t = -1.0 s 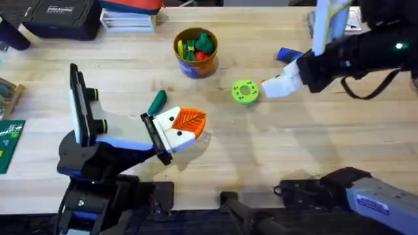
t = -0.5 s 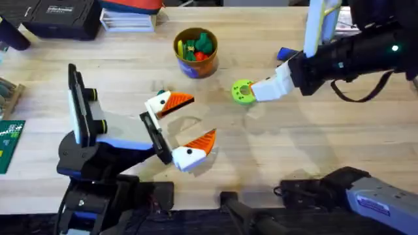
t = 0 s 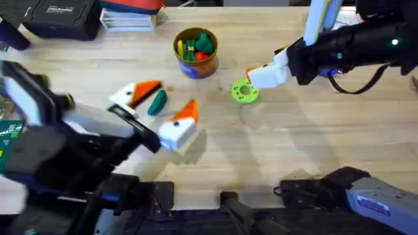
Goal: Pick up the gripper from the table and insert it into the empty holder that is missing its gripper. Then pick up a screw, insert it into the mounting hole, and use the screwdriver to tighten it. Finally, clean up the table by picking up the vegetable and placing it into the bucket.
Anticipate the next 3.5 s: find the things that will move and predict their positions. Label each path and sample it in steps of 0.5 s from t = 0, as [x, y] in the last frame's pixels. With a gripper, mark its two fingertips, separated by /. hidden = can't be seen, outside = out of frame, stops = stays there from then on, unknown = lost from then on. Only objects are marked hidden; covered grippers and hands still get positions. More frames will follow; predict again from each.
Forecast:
green toy cucumber: [157, 102] [157, 102] [157, 102] [157, 102] [157, 102] [158, 96] [160, 66] [161, 41]
robot's left gripper: [161, 85]/[193, 101] [118, 68]/[156, 67] [120, 79]/[154, 74] [94, 93]/[126, 76] [124, 99]/[154, 92] [145, 101]/[172, 101] [161, 98]/[161, 98] [171, 27]/[171, 27]

